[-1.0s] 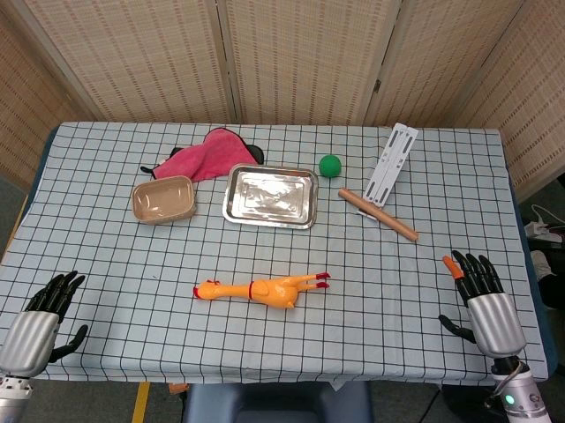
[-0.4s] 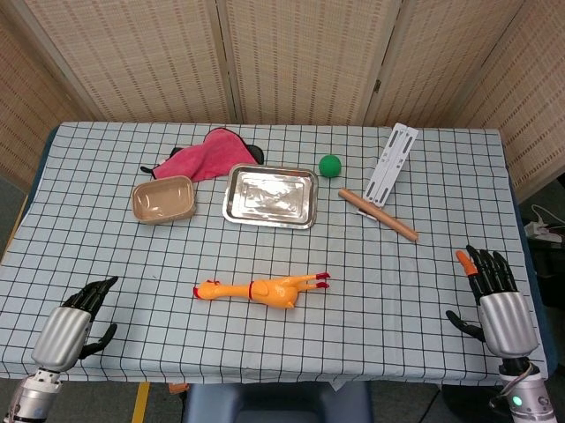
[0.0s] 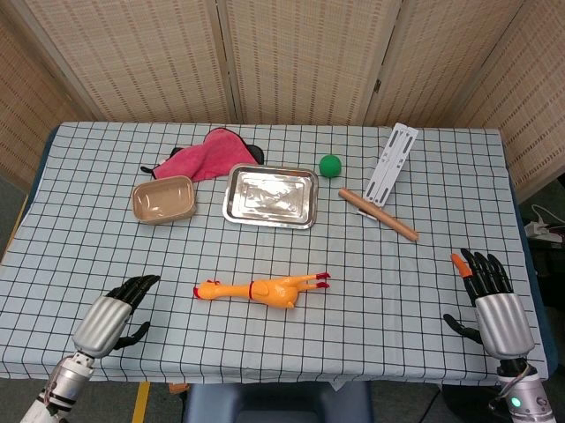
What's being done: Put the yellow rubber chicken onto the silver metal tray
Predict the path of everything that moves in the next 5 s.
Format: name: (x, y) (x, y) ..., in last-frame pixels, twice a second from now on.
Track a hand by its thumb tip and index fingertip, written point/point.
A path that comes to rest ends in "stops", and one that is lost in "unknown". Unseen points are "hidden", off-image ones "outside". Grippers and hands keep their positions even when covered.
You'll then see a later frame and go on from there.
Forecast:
yellow rubber chicken: (265, 290) (265, 290) (265, 290) (265, 290) (268, 294) (273, 300) (276, 299) (279, 300) (288, 300) (284, 298) (282, 299)
left hand: (148, 323)/(160, 278) (189, 321)/(204, 277) (214, 312)/(232, 272) (224, 306)/(238, 279) (229, 300)/(238, 283) (232, 304)/(238, 291) (231, 306)/(237, 292) (235, 306)/(240, 292) (243, 305)/(247, 292) (239, 301)/(244, 288) (236, 303)/(242, 289)
right hand: (444, 315)/(453, 255) (441, 318)/(445, 257) (441, 320)/(446, 258) (446, 320)/(451, 258) (447, 321)/(453, 259) (445, 324)/(448, 262) (422, 323)/(421, 261) (352, 324)/(335, 259) (309, 324)/(289, 261) (303, 321)/(290, 285) (301, 323)/(289, 287)

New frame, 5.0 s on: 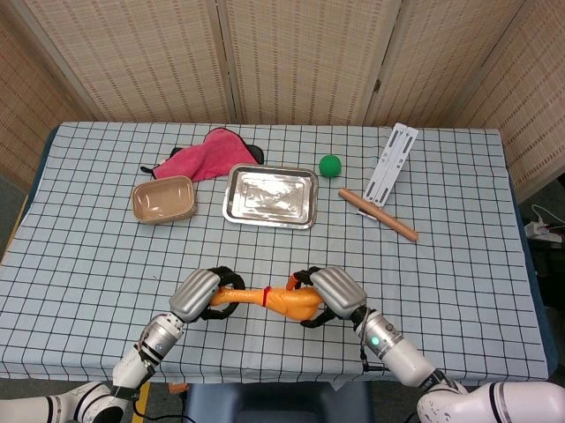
yellow rubber chicken: (282, 299) (281, 298) (280, 297) (276, 296) (272, 290) (273, 276) (271, 237) (264, 194) (272, 197) (273, 192) (269, 189)
left hand: (236, 303)/(242, 289) (231, 300)/(237, 286) (231, 299)/(237, 285) (228, 297)/(233, 283) (223, 294)/(228, 280) (225, 281)/(230, 266) (226, 243)/(230, 229) (222, 206)/(224, 190) (235, 211)/(236, 193) (234, 203)/(235, 167) (233, 206)/(238, 165)
right hand: (301, 323)/(289, 287) (309, 319)/(290, 257) (306, 330)/(285, 271) (299, 324)/(286, 281) (305, 320)/(290, 267) (339, 311)/(327, 242) (390, 309)/(387, 238) (414, 315)/(415, 246) (417, 312)/(418, 245) (419, 313)/(422, 245) (421, 314)/(425, 245)

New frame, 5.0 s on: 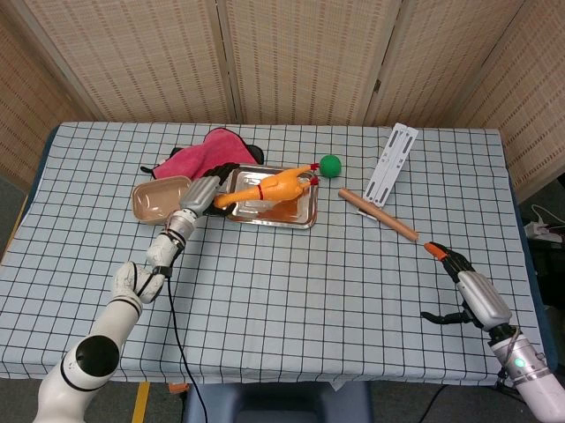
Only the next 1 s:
left hand: (233, 206)/(238, 165) (242, 207)/(245, 164) (212, 247)/(222, 200)
right hand: (421, 314)/(425, 245) (429, 315)/(434, 245) (436, 322)/(439, 253)

